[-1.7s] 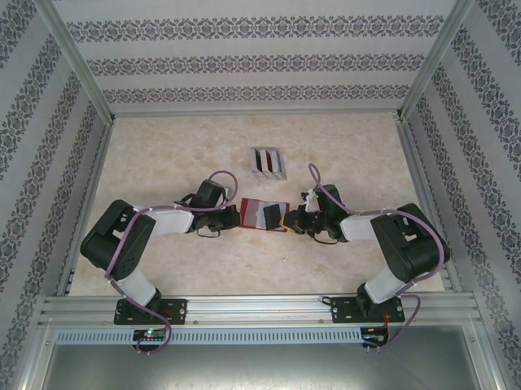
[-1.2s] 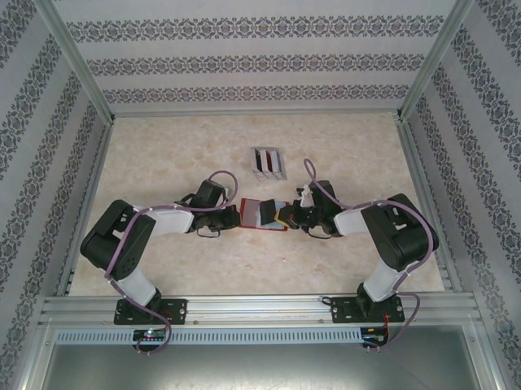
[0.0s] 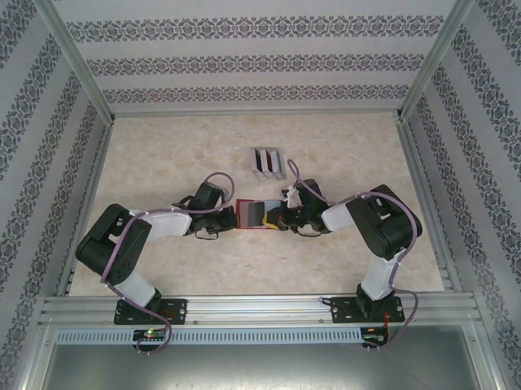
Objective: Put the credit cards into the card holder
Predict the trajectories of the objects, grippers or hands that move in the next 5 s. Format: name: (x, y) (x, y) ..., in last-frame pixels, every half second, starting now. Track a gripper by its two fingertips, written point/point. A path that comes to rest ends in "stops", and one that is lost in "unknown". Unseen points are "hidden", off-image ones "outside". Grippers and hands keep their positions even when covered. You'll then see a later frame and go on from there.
black credit card: (257, 214) (253, 213) (249, 212) stops
pale pink credit card: (256, 161) (256, 161) (256, 161) hidden hidden hidden hidden hidden hidden hidden (266, 149)
red credit card: (269, 161) (269, 161) (269, 161) (269, 161) (269, 161) (273, 161) (276, 161) (277, 161) (280, 160) stops
clear card stand: (269, 163) (269, 163) (269, 163) (269, 163) (269, 163) (272, 163) (275, 163) (276, 163) (279, 163) stops
robot's left gripper: (236, 223)/(236, 223) (236, 223)/(236, 223) (227, 219)/(234, 217) (232, 172)/(255, 167) (248, 162)/(270, 158) (255, 165)/(274, 159) (260, 164)/(275, 160) (266, 163)/(276, 161) (268, 160)/(270, 160) (267, 158)/(267, 158) (255, 150)/(255, 150)
robot's right gripper: (263, 222)/(263, 222) (252, 218)/(254, 219) (258, 214)/(265, 218) (298, 186)/(314, 189) (319, 194)/(339, 198) (318, 192)/(338, 196) (316, 192)/(336, 196) (315, 193)/(335, 196) (314, 193)/(333, 197) (313, 193)/(332, 197) (308, 184)/(324, 184)

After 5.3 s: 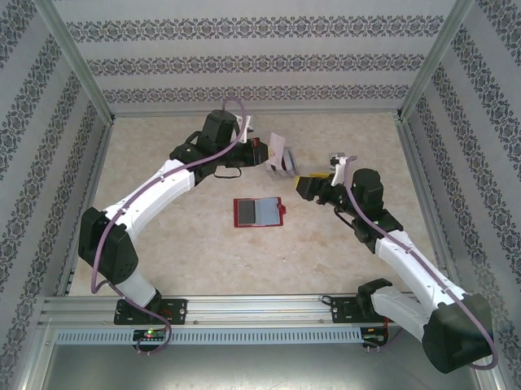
pale pink credit card: (276, 151) (294, 158) (295, 160) (287, 182) (279, 204) (281, 207) (281, 207) (280, 209) (281, 209) (277, 209) (277, 207)
robot's left gripper: (269, 154)/(270, 154) (285, 162)/(286, 162) (283, 164)/(286, 164) (226, 172)/(248, 172) (226, 215)/(240, 213) (235, 211)/(245, 210) (235, 212)/(242, 211) stops
robot's right gripper: (296, 178)/(309, 176) (293, 171)/(298, 172) (295, 169)/(296, 169) (290, 198)/(291, 198) (278, 208)/(278, 208) (287, 212)/(288, 212) (284, 213)/(285, 213) (285, 214)/(285, 214) (285, 214)/(285, 214) (281, 214)/(281, 214) (275, 211)/(276, 211)

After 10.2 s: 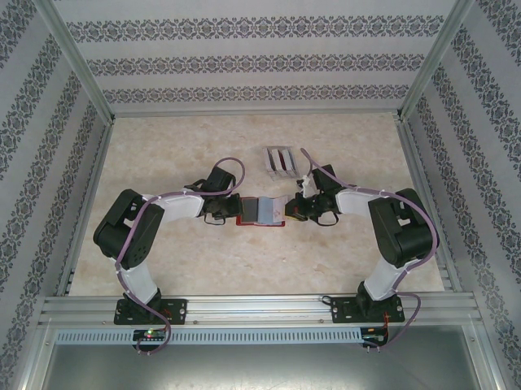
red card holder: (261, 211) (261, 211) (262, 211) (262, 210) (259, 210) (254, 210) stops
pale pink credit card: (281, 209) (277, 209) (274, 207) (274, 205) (270, 205) (262, 205) (255, 206) (253, 207) (252, 208) stops
robot's left gripper: (238, 211)/(241, 211) (239, 211)/(241, 211) (239, 211)/(241, 211) (240, 210)/(241, 210) (239, 210)/(244, 209) (226, 210)/(238, 206) (213, 205)/(224, 200) (225, 209)/(228, 208) stops
robot's right gripper: (284, 215)/(284, 215) (280, 215)/(280, 215) (277, 212)/(277, 213) (276, 211)/(276, 211) (270, 211)/(271, 211) (260, 215)/(260, 215) (258, 211)/(258, 212) (256, 213)/(257, 213) (258, 211)/(258, 212) (253, 212)/(254, 212) (252, 213)/(252, 214)

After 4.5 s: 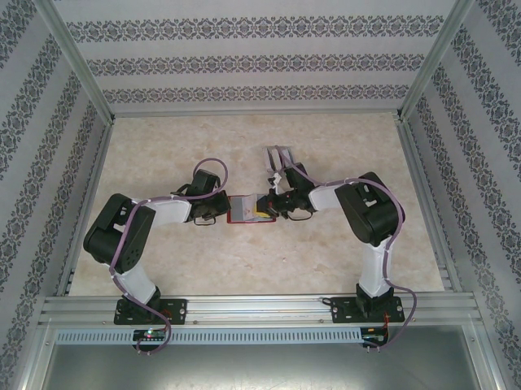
robot's right gripper: (254, 212)/(254, 212) (252, 213)/(252, 214) (250, 211)/(250, 211) (246, 210)/(250, 212) (253, 212)/(254, 213) (249, 212)/(249, 212) (257, 209)/(264, 211) (268, 215)/(273, 216) (267, 216)/(268, 216) (258, 211)/(262, 212) (250, 207)/(256, 208)

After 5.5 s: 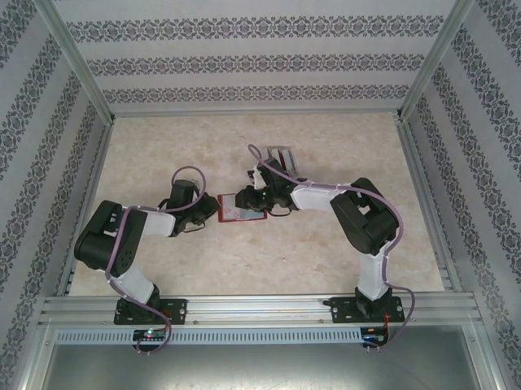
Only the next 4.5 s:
red credit card: (282, 160) hidden hidden hidden hidden hidden hidden hidden hidden (265, 172)
robot's left gripper: (217, 206)/(218, 205) (206, 208)/(209, 205) (197, 211)/(203, 206) (203, 209)/(215, 203) (201, 210)/(215, 205) (201, 211)/(215, 205) (201, 211)/(215, 206) (201, 211)/(215, 205) (202, 210)/(216, 205) (206, 211)/(220, 206)
robot's right gripper: (236, 205)/(241, 206) (227, 205)/(232, 206) (232, 197)/(239, 198) (259, 157)/(274, 155) (262, 162)/(276, 158) (269, 161)/(280, 156) (273, 160)/(282, 154) (275, 157)/(276, 157) (271, 155)/(271, 155) (270, 170)/(271, 170)

